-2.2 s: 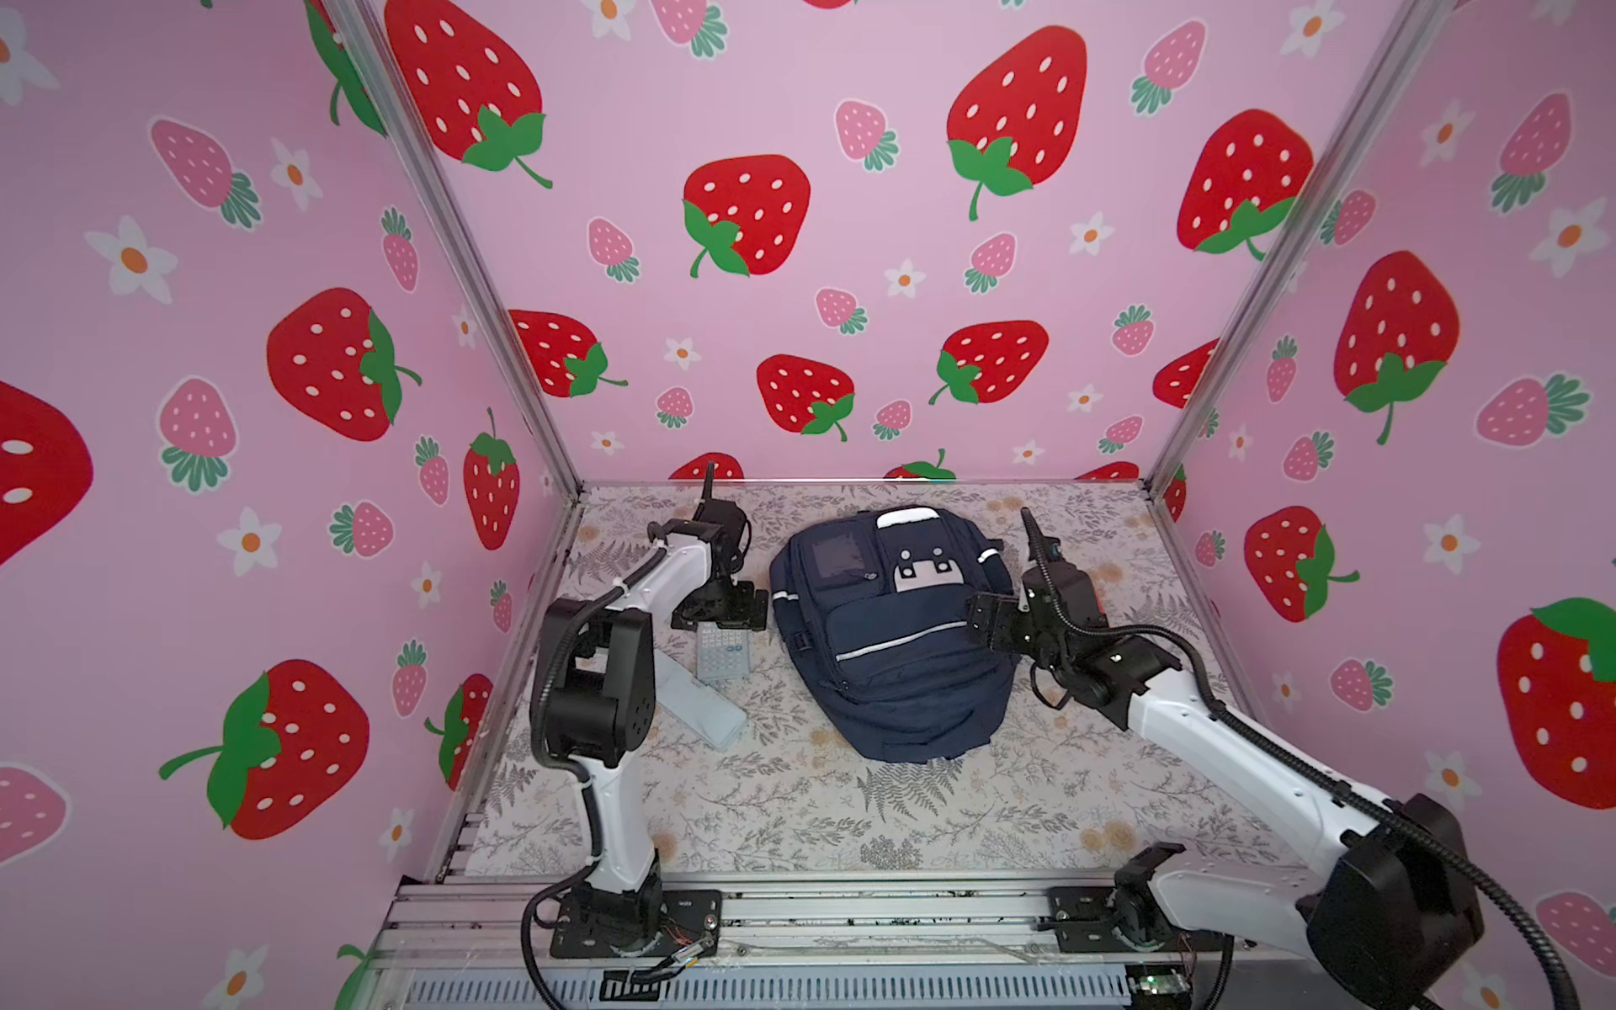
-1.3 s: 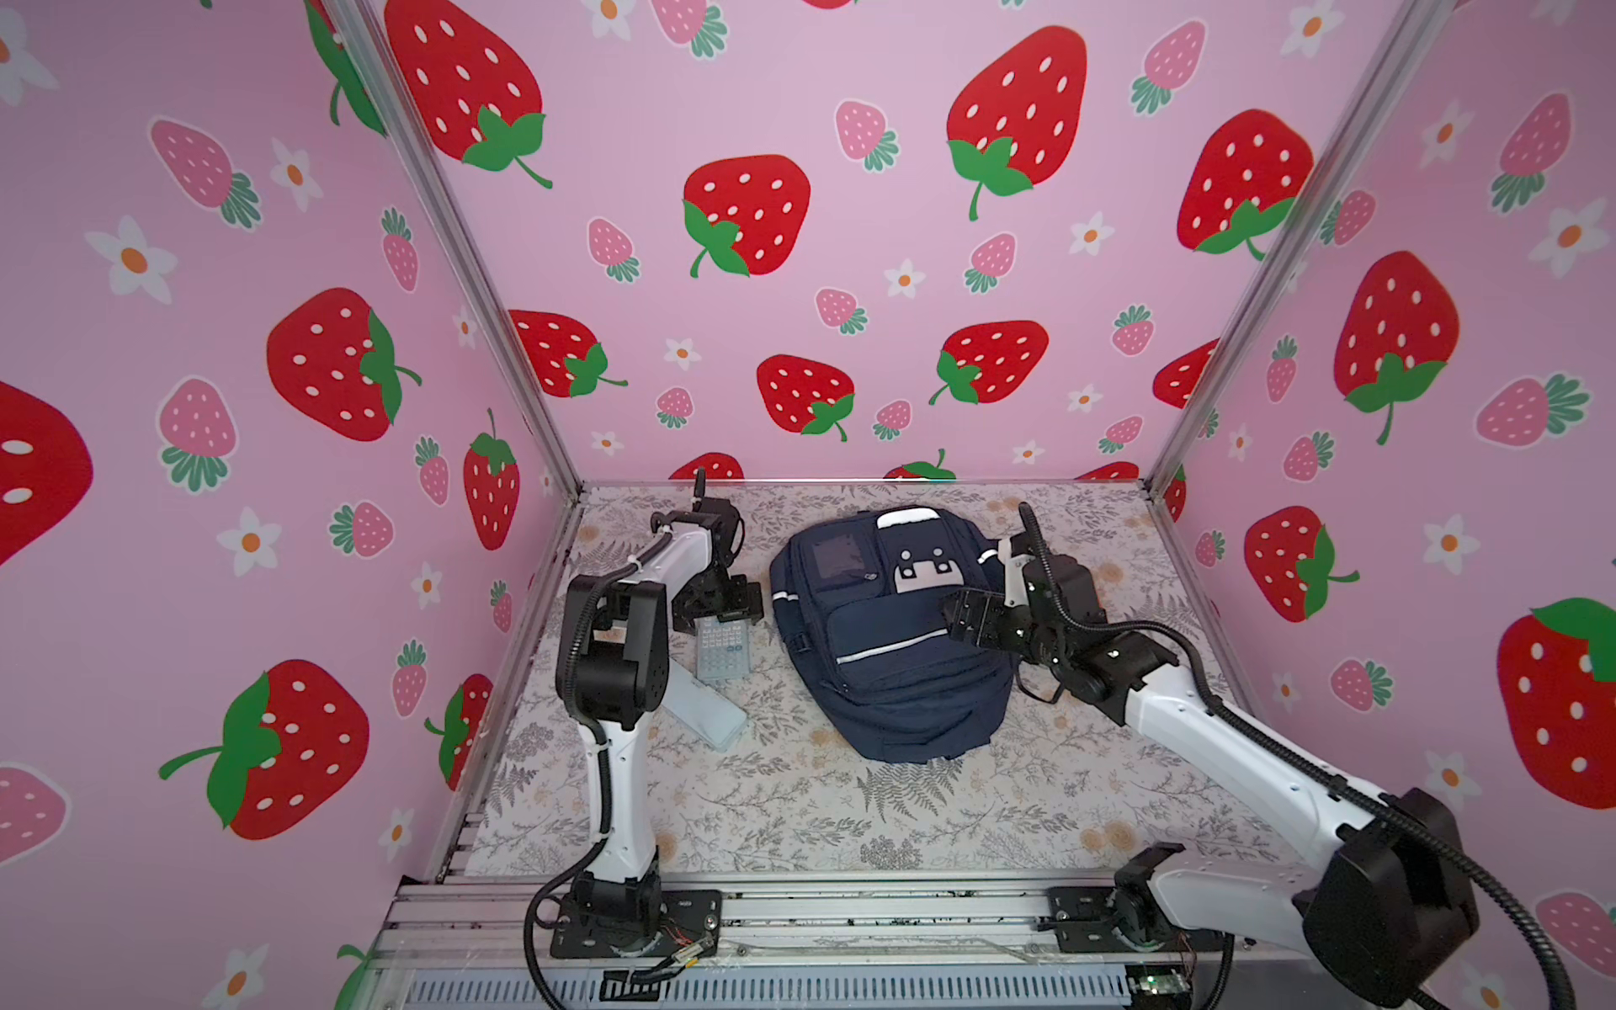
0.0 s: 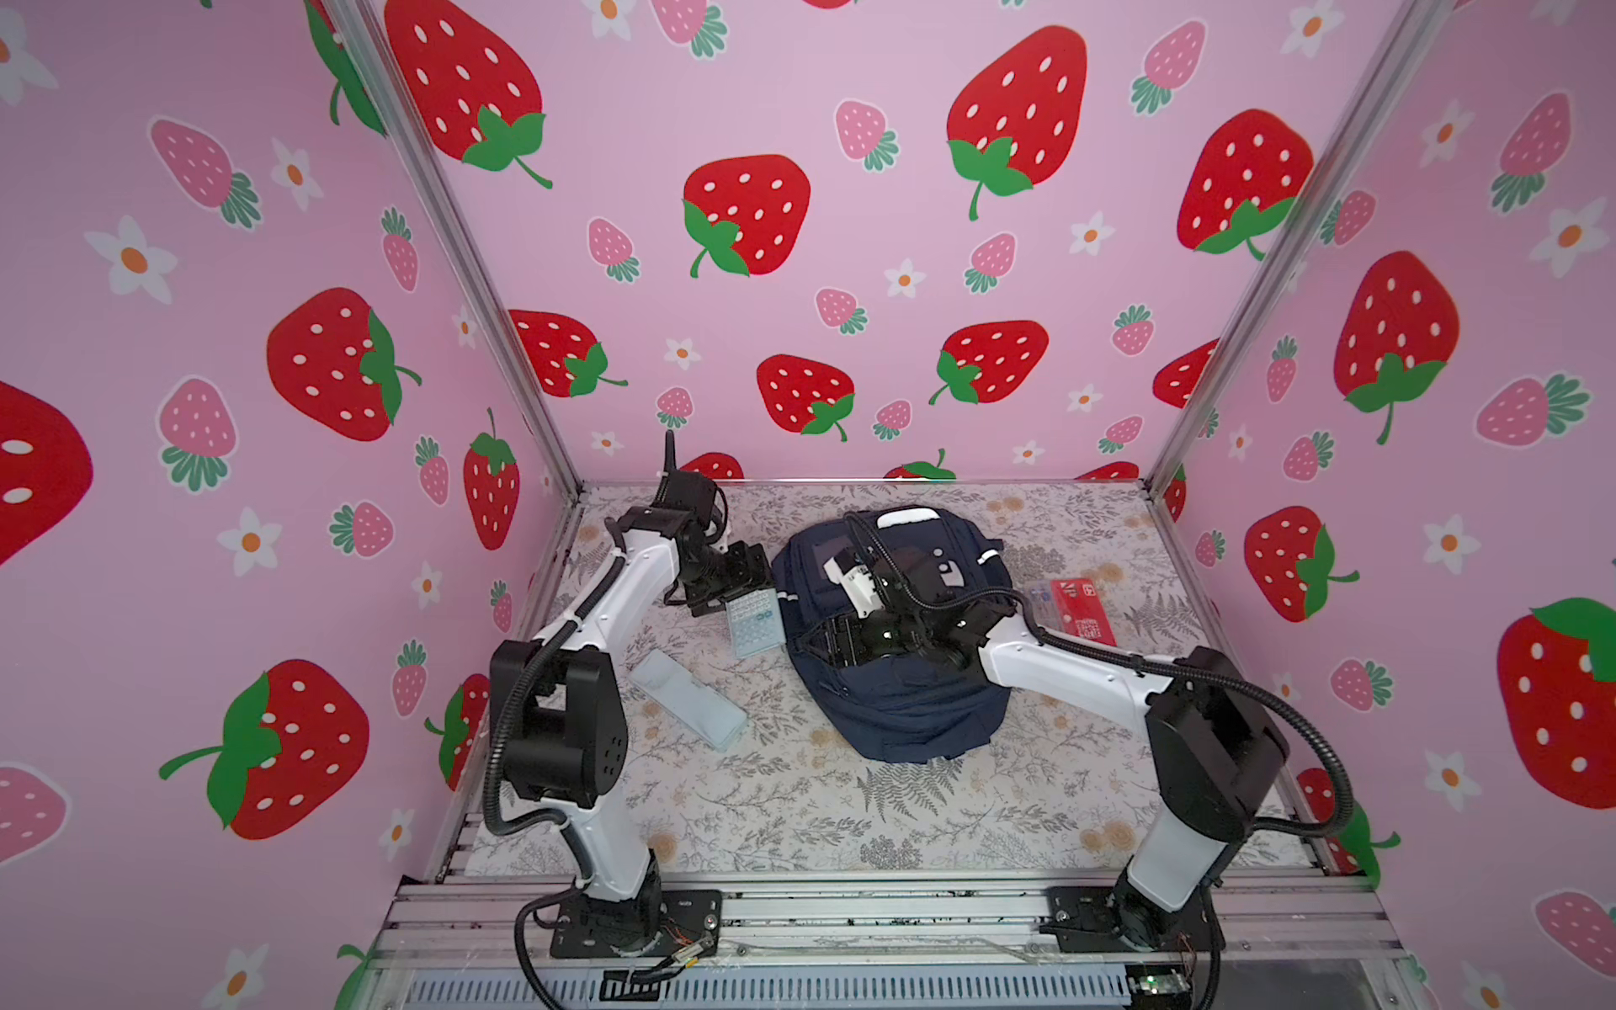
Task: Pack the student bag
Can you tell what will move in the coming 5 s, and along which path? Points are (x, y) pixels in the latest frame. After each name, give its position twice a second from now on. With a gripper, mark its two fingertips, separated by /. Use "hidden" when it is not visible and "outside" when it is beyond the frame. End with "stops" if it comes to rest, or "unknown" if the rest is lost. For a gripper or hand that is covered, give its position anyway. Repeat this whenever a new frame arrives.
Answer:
light blue calculator: (752, 621) (778, 654) (783, 658) (790, 645) (798, 624) (881, 615) (965, 606) (1024, 615) (1039, 630) stops
robot's left gripper: (732, 602)/(775, 584) (757, 635)/(797, 612) (762, 641)/(802, 619) (761, 640)/(808, 615) (756, 617)/(804, 601) (760, 629)/(805, 614) (783, 639)/(831, 636) (849, 659)/(899, 698) (887, 644)/(929, 691) (903, 654)/(929, 687) (913, 652)/(914, 653)
robot's right gripper: (804, 641)/(830, 634) (784, 641)/(804, 639) (789, 646)/(797, 645) (789, 646)/(794, 646) (807, 630)/(813, 631) (875, 573)/(881, 575) (1006, 584)/(1012, 589) (1027, 633)/(1033, 638) (1050, 642)/(1055, 647) stops

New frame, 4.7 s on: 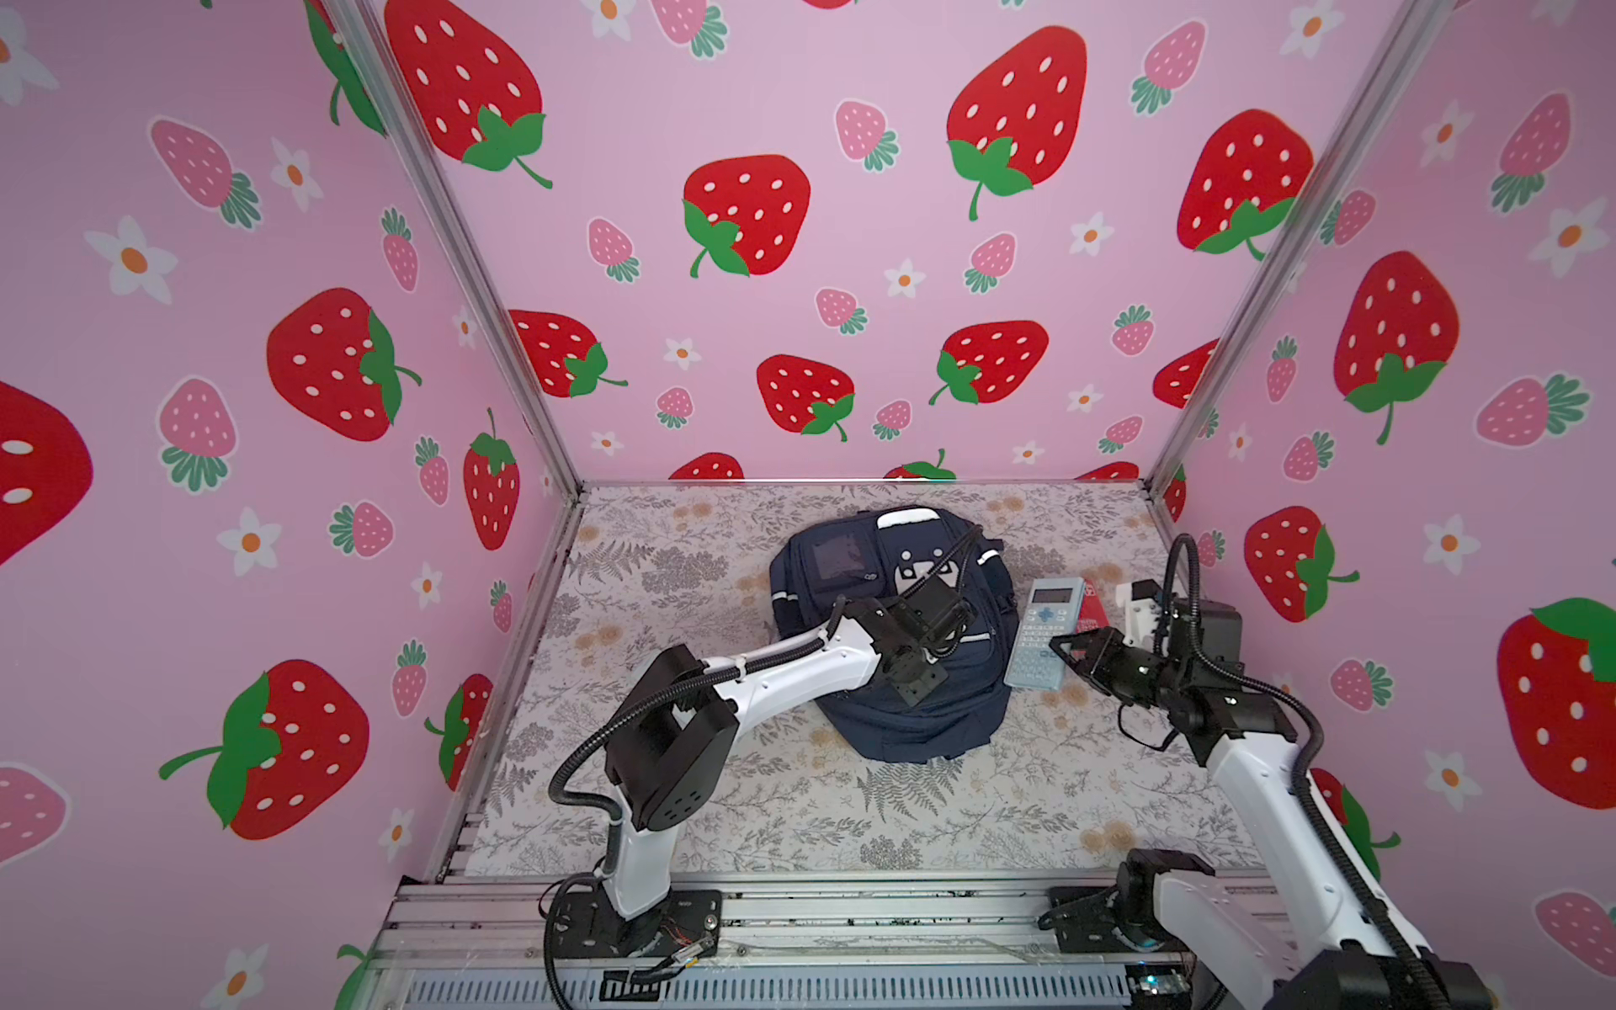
light blue calculator: (1043, 631) (1041, 631) (989, 642) (921, 661) (891, 668) (879, 663) (869, 656) hidden hidden hidden hidden
robot's left gripper: (908, 658)/(922, 675) (902, 611)/(903, 612) (906, 608)/(908, 608) (901, 608)/(902, 609) (895, 608)/(896, 608) (884, 607)/(886, 607) (859, 603)/(868, 606) (801, 583)/(854, 592) (637, 673)/(698, 646) (651, 706)/(699, 671) (654, 704)/(698, 674)
robot's right gripper: (1053, 643)/(1058, 647) (1054, 640)/(1059, 644) (1001, 654)/(1005, 658) (918, 648)/(922, 652) (891, 633)/(902, 645) (971, 632)/(986, 643) (1016, 636)/(1037, 648) (1013, 619)/(1037, 630) (1006, 618)/(1028, 628) (997, 632)/(1016, 644) (995, 631)/(1013, 642)

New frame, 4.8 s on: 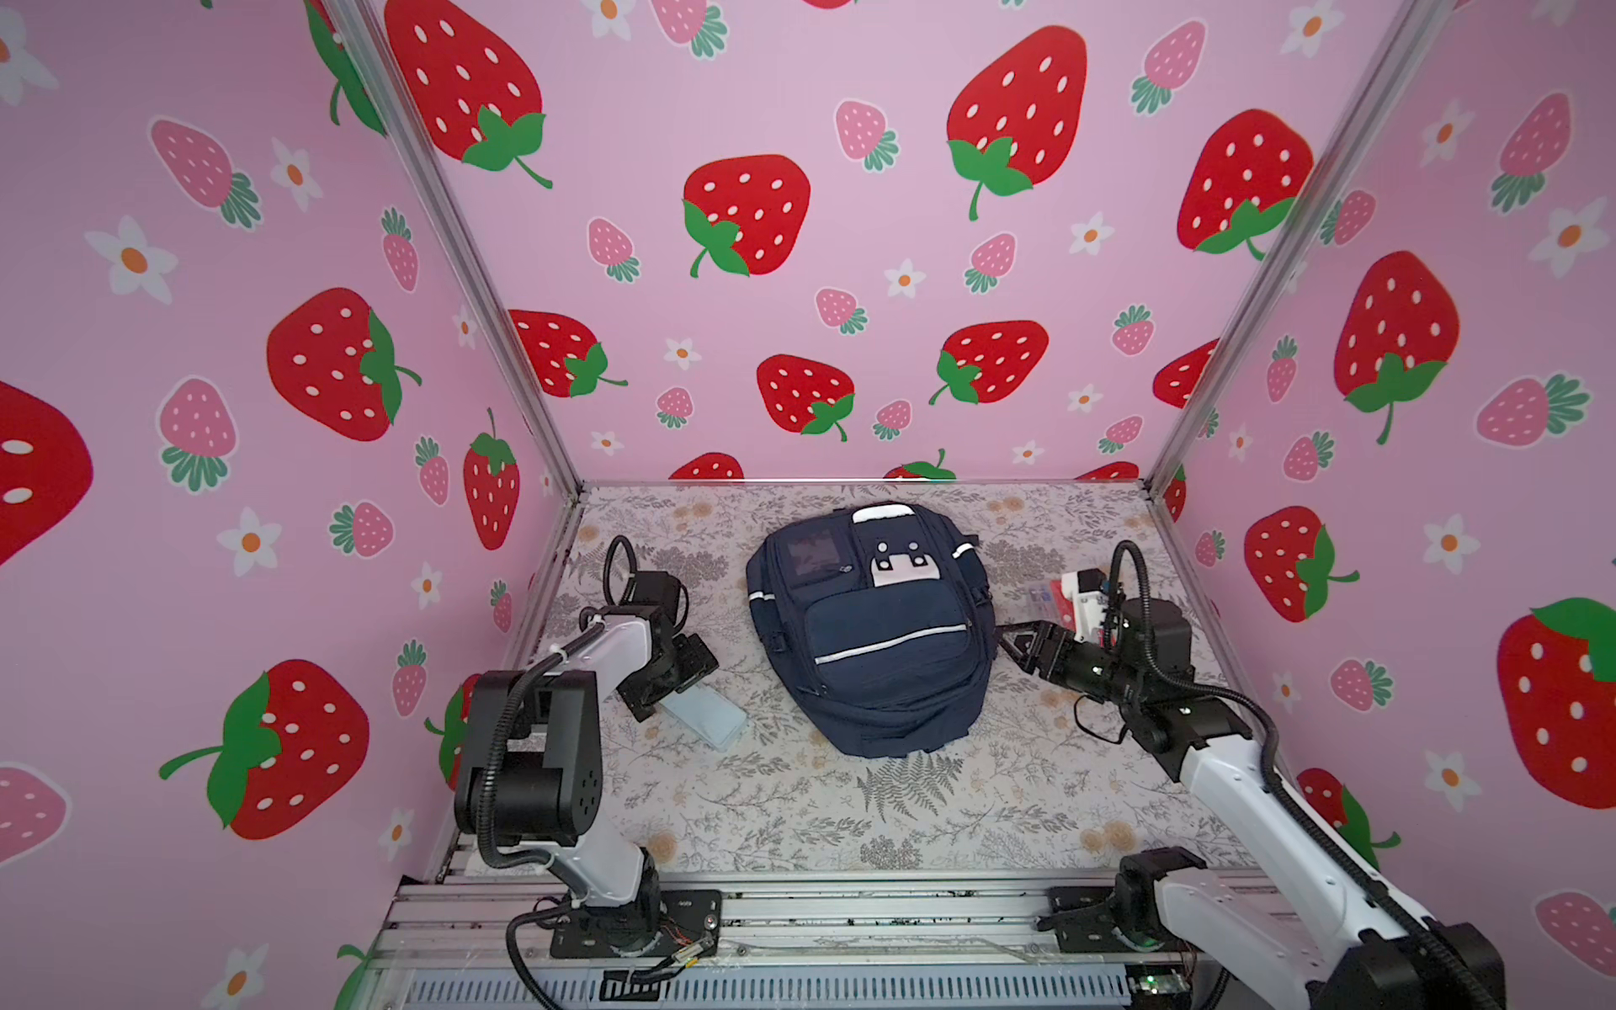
pale blue pencil case: (689, 699) (704, 675) (719, 651) (775, 637) (841, 628) (894, 621) (906, 604) (930, 585) (941, 583) (937, 571) (932, 568)
robot's left gripper: (654, 706)/(701, 673) (660, 700)/(695, 677) (683, 650)/(713, 625) (805, 597)/(835, 577) (866, 598)/(896, 583) (881, 603)/(912, 592) (864, 568)/(905, 548) (888, 548)/(909, 533) (936, 563)/(945, 556) (939, 541)/(941, 536) (924, 537)/(926, 532)
robot's right gripper: (995, 631)/(1014, 642) (994, 631)/(1013, 643) (969, 639)/(987, 649) (900, 621)/(920, 620) (888, 641)/(909, 640) (889, 648)/(901, 648) (898, 642)/(907, 641) (930, 616)/(935, 616) (937, 622)/(938, 624) (939, 613)/(941, 616) (948, 626)/(950, 628)

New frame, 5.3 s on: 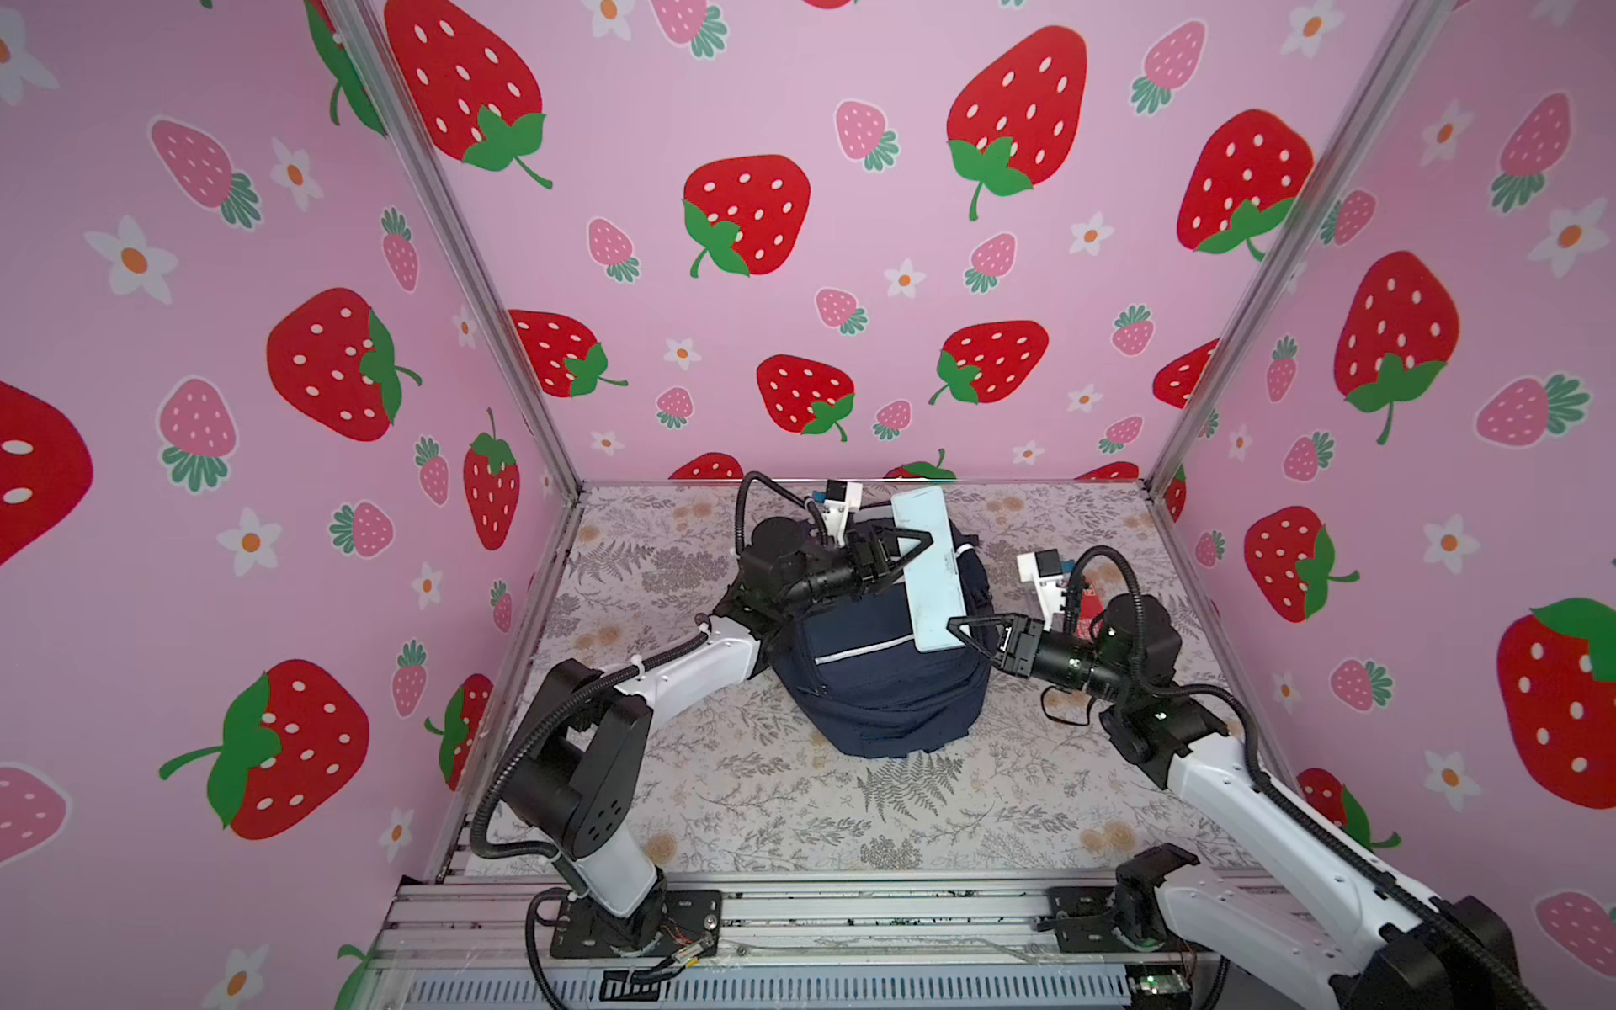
pale blue pencil case: (929, 568) (985, 566) (1045, 606) (1042, 615) (1033, 626) (970, 641) (934, 646) hidden hidden hidden hidden
robot's left gripper: (917, 552)/(929, 539) (863, 554)/(908, 559) (888, 639)/(926, 669) (910, 653)/(919, 662) (908, 611)/(909, 612) (899, 598)/(900, 599) (901, 601)/(902, 602) (904, 604)/(905, 605) (900, 603)/(902, 604) (901, 606)/(903, 607) (885, 588)/(913, 601)
robot's right gripper: (949, 625)/(952, 628) (997, 614)/(1003, 619) (1049, 644)/(1056, 653) (1047, 652)/(1054, 660) (1042, 665)/(1049, 672) (982, 677)/(990, 683) (951, 665)/(959, 673) (905, 642)/(912, 649) (902, 636)/(914, 645) (960, 642)/(983, 653) (981, 670)/(1006, 680)

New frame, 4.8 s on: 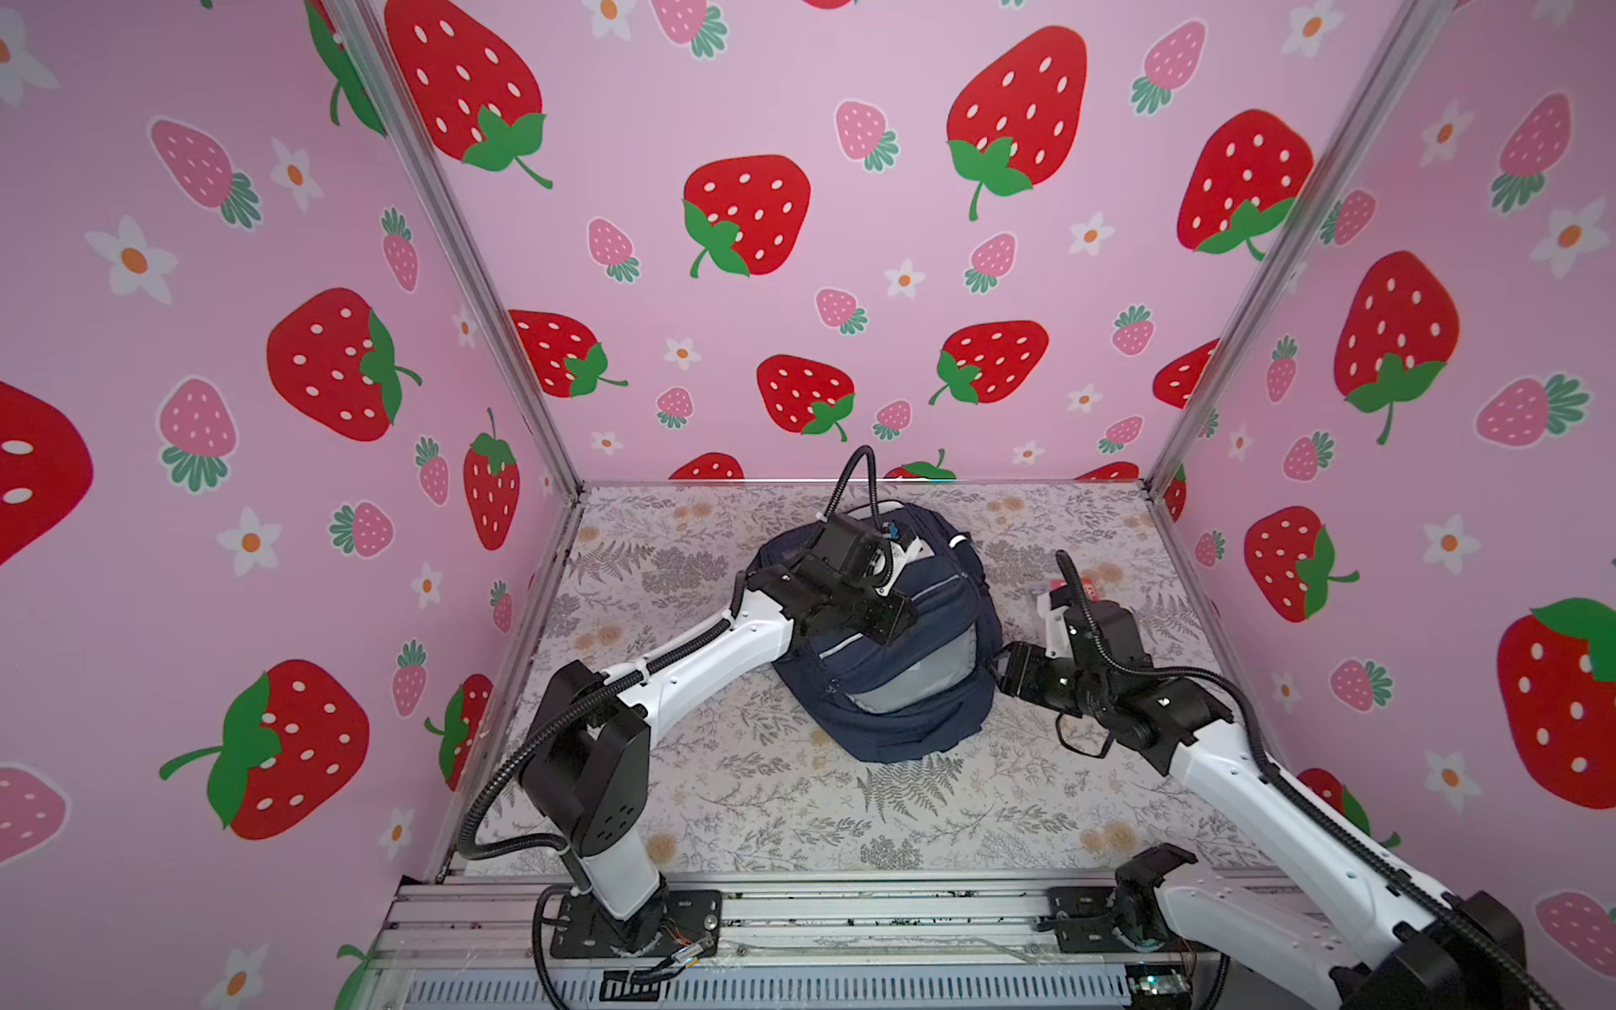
navy blue backpack: (879, 631) (876, 630) (874, 629) (874, 629) (876, 629) (891, 616) (902, 608) stops
robot's left gripper: (900, 606)/(917, 615) (853, 564)/(884, 575) (778, 654)/(813, 651) (799, 681)/(825, 668) (820, 667)/(834, 657) (850, 635)/(852, 633) (869, 619)/(870, 617) (872, 618)/(873, 616) (872, 619)/(873, 617) (872, 620)/(874, 619) (867, 633)/(869, 632)
robot's right gripper: (985, 662)/(1011, 673) (964, 683)/(990, 690) (924, 709)/(952, 710) (901, 696)/(926, 694) (895, 711)/(914, 706) (886, 694)/(903, 692) (854, 683)/(878, 688) (865, 669)/(881, 676) (874, 665)/(885, 670) (885, 669)/(885, 669) (910, 701)/(910, 701)

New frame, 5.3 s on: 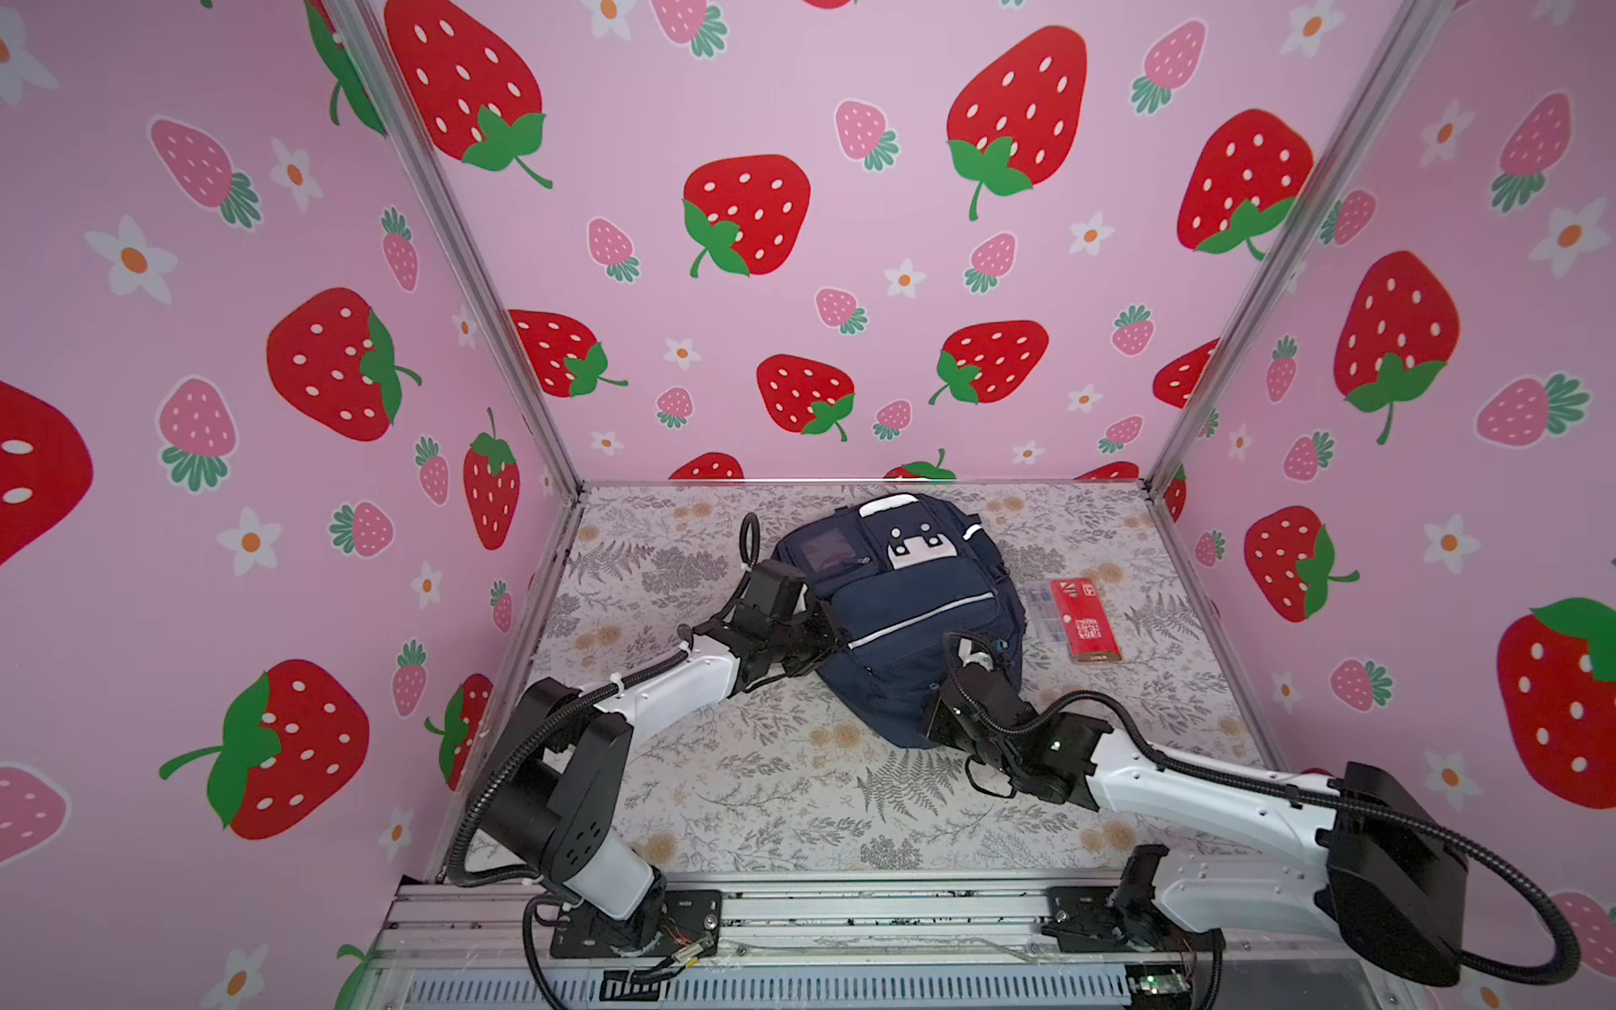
navy blue backpack: (899, 616) (853, 616) (846, 626) (848, 630) (848, 633) (851, 633) (861, 631) stops
robot's left gripper: (844, 636)/(846, 634) (762, 626)/(778, 615) (794, 710)/(823, 684) (821, 713)/(844, 684) (830, 705)/(850, 680) (834, 677)/(834, 677) (808, 669)/(809, 668) (814, 682)/(840, 659) (848, 702)/(873, 674) (852, 692)/(862, 679) (848, 677)/(849, 676)
robot's right gripper: (929, 702)/(930, 702) (905, 699)/(905, 699) (879, 713)/(879, 713) (877, 724)/(877, 724) (880, 727)/(880, 727) (877, 724)/(877, 724) (911, 712)/(911, 712) (908, 717)/(909, 717) (905, 717)/(906, 717) (905, 716)/(905, 716) (920, 708)/(921, 708)

